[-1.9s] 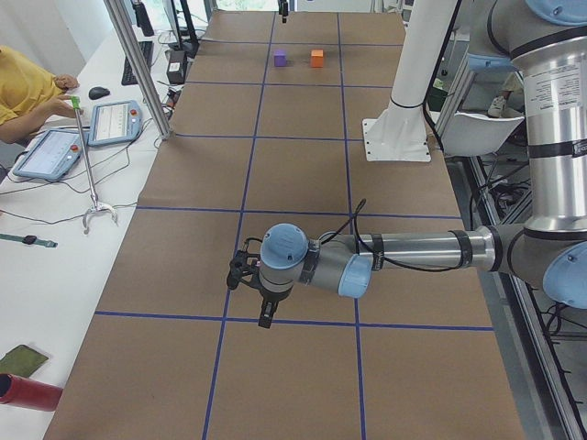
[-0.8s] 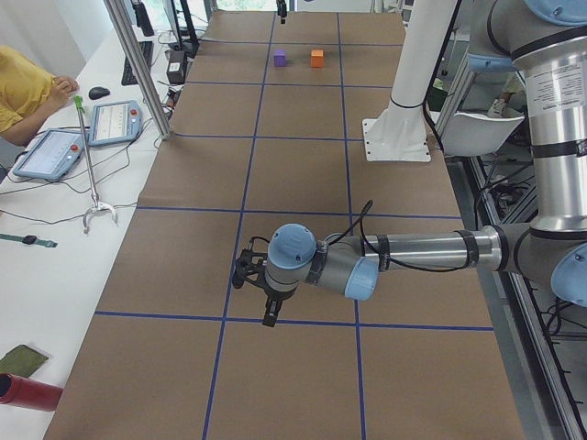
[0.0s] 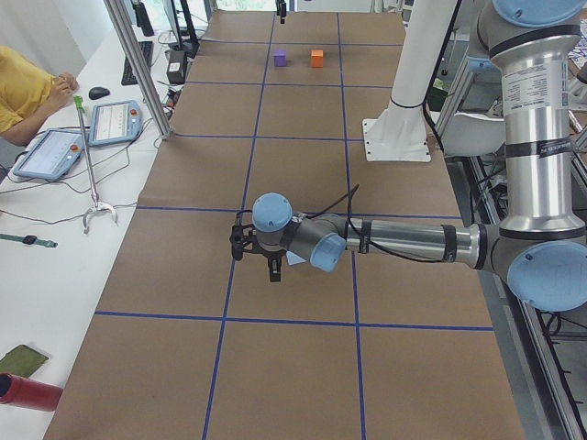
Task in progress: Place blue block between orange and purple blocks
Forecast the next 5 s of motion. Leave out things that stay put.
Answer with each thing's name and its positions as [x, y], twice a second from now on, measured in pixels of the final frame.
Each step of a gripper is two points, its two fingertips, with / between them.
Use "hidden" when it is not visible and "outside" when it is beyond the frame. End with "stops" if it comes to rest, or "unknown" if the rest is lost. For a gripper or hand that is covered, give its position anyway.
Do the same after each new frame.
light blue block: [295, 252] [295, 252] [295, 252] [295, 252] [295, 252] [295, 252] [290, 225] [288, 170] [300, 115] [294, 110] [293, 111]
robot's left gripper: [275, 275]/[274, 246] [287, 250]/[280, 226] [296, 253]/[290, 231] [299, 259]/[293, 237] [300, 262]/[295, 241] [300, 265]/[294, 244] [295, 249]/[292, 236] [291, 166]/[291, 155] [300, 125]/[302, 116] [295, 118]/[296, 110] [295, 119]/[296, 111]

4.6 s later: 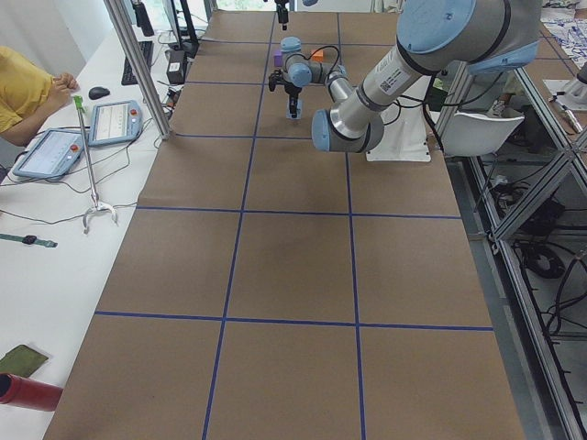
light blue block: [293, 110] [293, 111] [293, 113] [293, 114] [293, 114] [293, 114] [293, 114] [293, 114] [293, 102] [294, 79] [296, 57]
robot's left gripper: [295, 118]/[296, 110] [295, 120]/[296, 110] [290, 109]/[292, 96] [286, 123]/[289, 107] [278, 140]/[282, 123] stops
robot's right gripper: [285, 30]/[281, 23] [286, 31]/[281, 24] [285, 38]/[281, 32] [289, 65]/[287, 58] [299, 97]/[298, 89] [297, 110]/[297, 100] [291, 117]/[291, 107] [291, 122]/[291, 113] [287, 102]/[287, 96] [286, 66]/[287, 60] [292, 52]/[293, 46]

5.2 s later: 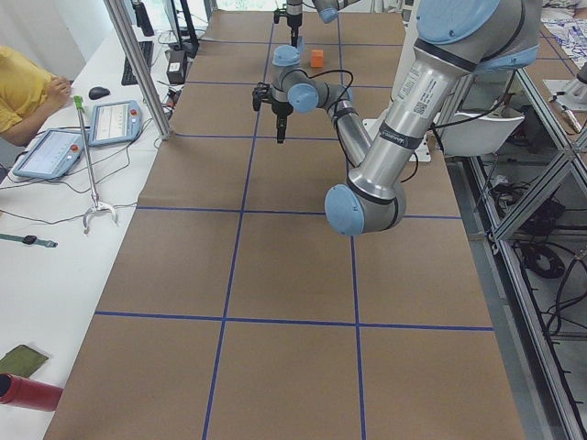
light blue block: [296, 46] [297, 50] [298, 55] stops
robot's left gripper: [280, 143]/[281, 126] [280, 144]/[281, 127] [281, 144]/[282, 127] [282, 144]/[283, 127] [282, 145]/[283, 127] [282, 144]/[283, 127] [282, 143]/[283, 126] [280, 145]/[281, 128] [262, 180]/[269, 162] [244, 246]/[257, 223] [251, 287]/[261, 257]
robot's right gripper: [295, 51]/[295, 46] [295, 54]/[296, 48] [292, 57]/[293, 52] [293, 61]/[294, 55] [295, 64]/[295, 58] [295, 64]/[296, 55] [294, 59]/[294, 50] [291, 39]/[293, 32] [290, 25]/[291, 19] [294, 18]/[294, 12] [296, 11]/[297, 4]

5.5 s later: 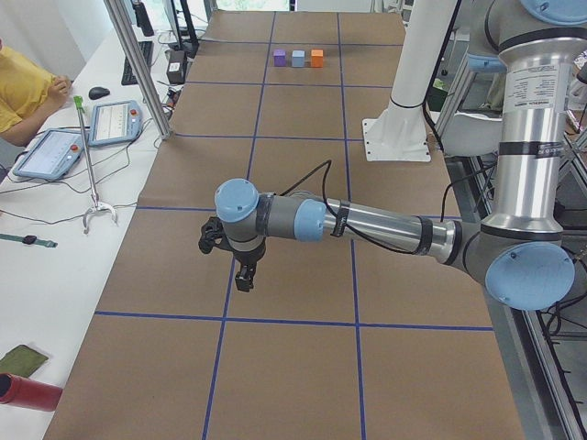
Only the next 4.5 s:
robot's left gripper: [250, 286]/[260, 256] [250, 286]/[260, 256] [254, 288]/[263, 258] [256, 283]/[267, 253] [259, 283]/[269, 253] [261, 282]/[271, 252] [259, 279]/[270, 250] [258, 275]/[269, 245] [255, 270]/[265, 240] [254, 267]/[264, 238]

